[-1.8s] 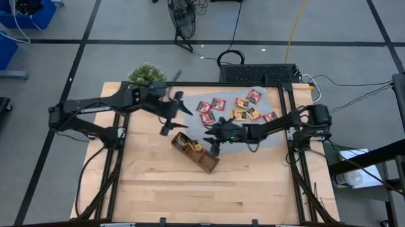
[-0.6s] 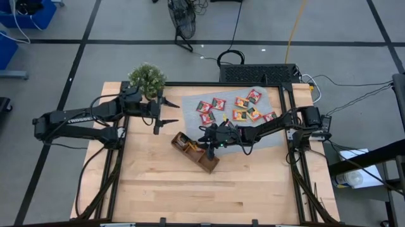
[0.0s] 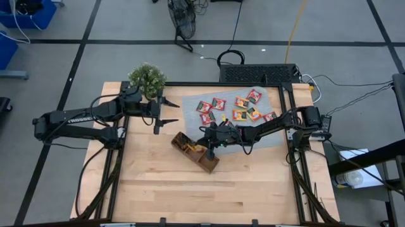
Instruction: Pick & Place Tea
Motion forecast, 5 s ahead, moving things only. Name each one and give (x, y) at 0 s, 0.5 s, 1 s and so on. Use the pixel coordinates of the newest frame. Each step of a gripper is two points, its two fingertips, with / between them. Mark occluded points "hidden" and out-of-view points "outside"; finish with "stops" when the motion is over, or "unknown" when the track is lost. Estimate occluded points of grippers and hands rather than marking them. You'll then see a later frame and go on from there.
robot's right gripper: (196, 143)/(196, 142) (198, 143)/(198, 143) (201, 143)/(201, 143) (198, 147)/(199, 147) (201, 144)/(206, 140) (205, 137)/(211, 132) (227, 118)/(232, 113) (253, 117)/(258, 113) (251, 120)/(258, 115) (253, 122)/(257, 119) (254, 119)/(254, 119)

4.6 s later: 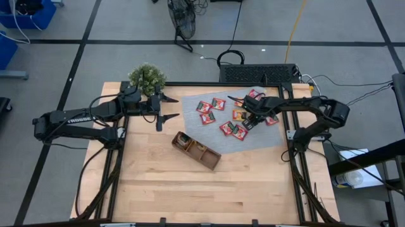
yellow tea bag: (254, 113) hidden (220, 124) (213, 121) (216, 112) (220, 101) (223, 95) (222, 97) (220, 99) (220, 100) (216, 103)
robot's left gripper: (180, 101)/(181, 114) (180, 102)/(181, 114) (180, 98)/(181, 110) (180, 96)/(181, 108) (180, 84)/(186, 93) (205, 93)/(209, 102) (221, 100)/(224, 110) (219, 100)/(222, 111) (216, 97)/(219, 107) (215, 96)/(219, 106) (216, 100)/(216, 100)
robot's right gripper: (254, 122)/(256, 120) (250, 118)/(250, 118) (225, 122)/(225, 122) (213, 127)/(213, 127) (215, 118)/(215, 118) (223, 99)/(223, 99) (223, 97)/(223, 97) (224, 99)/(224, 99) (220, 101)/(220, 101) (220, 102)/(220, 102) (219, 104)/(219, 104)

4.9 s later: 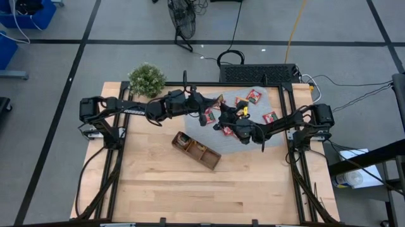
yellow tea bag: (220, 100) (201, 116) (200, 126) (198, 136) (197, 146) (197, 146) (198, 147) (197, 149) (197, 148) (197, 148) hidden
robot's left gripper: (217, 100)/(217, 101) (202, 115)/(202, 115) (186, 142)/(186, 142) (192, 148)/(192, 148) (195, 146)/(195, 146) (196, 145)/(196, 145) (197, 143)/(196, 146) (200, 140)/(197, 144) (196, 135)/(193, 140) (193, 115)/(193, 121) (192, 113)/(192, 119)
robot's right gripper: (220, 103)/(220, 103) (217, 112)/(218, 111) (217, 113)/(218, 112) (217, 113)/(218, 112) (217, 113)/(218, 112) (217, 113)/(218, 112) (217, 113)/(218, 112) (217, 113)/(218, 112) (211, 119)/(211, 118) (195, 144)/(195, 144) (193, 154)/(193, 154)

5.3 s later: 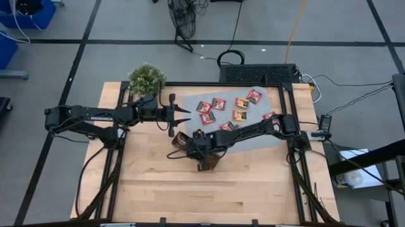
robot's right gripper: (194, 155)/(194, 155) (196, 155)/(196, 155) (198, 145)/(198, 145) (198, 144)/(198, 144) (203, 134)/(203, 134) (233, 123)/(233, 122) (240, 107)/(242, 104) (245, 110)/(247, 103) (244, 109)/(245, 102) (243, 108)/(245, 102) (243, 103)/(243, 103)

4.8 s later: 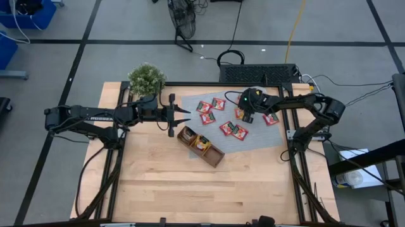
yellow tea bag: (244, 103) (233, 108) (223, 118) (212, 126) (200, 127) (198, 129) (197, 130) (196, 131) (194, 133) (190, 137) (190, 142)
robot's left gripper: (192, 113)/(192, 119) (192, 113)/(192, 119) (192, 114)/(192, 121) (193, 113)/(193, 119) (190, 107)/(191, 110) (197, 119)/(197, 122) (200, 120)/(200, 123) (202, 124)/(202, 125) (199, 122)/(199, 122) (194, 134)/(194, 134) (187, 148)/(187, 148)
robot's right gripper: (245, 105)/(245, 104) (236, 107)/(236, 107) (229, 121)/(229, 121) (220, 127)/(220, 127) (209, 125)/(209, 125) (207, 125)/(207, 125) (206, 127)/(206, 127) (206, 126)/(206, 126) (206, 126)/(206, 126) (219, 108)/(219, 108) (225, 102)/(225, 102)

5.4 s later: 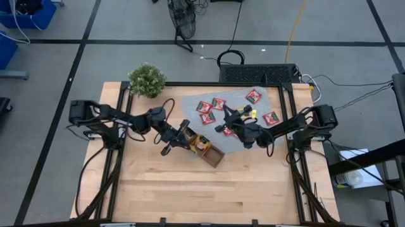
yellow tea bag: (195, 148) (199, 137) (199, 137) (197, 138) (198, 139) (198, 141) stops
robot's left gripper: (191, 150)/(191, 150) (196, 131)/(196, 132) (196, 133)/(196, 133) (196, 132)/(196, 133) (198, 126)/(198, 127) (195, 113)/(194, 116) stops
robot's right gripper: (223, 105)/(223, 105) (206, 129)/(208, 124) (201, 135)/(203, 128) (198, 136)/(200, 130) (198, 135)/(198, 135) (203, 141)/(203, 141) (201, 145)/(201, 145) (202, 146)/(202, 146) (204, 143)/(204, 143) (204, 144)/(205, 142) (203, 142)/(207, 137)

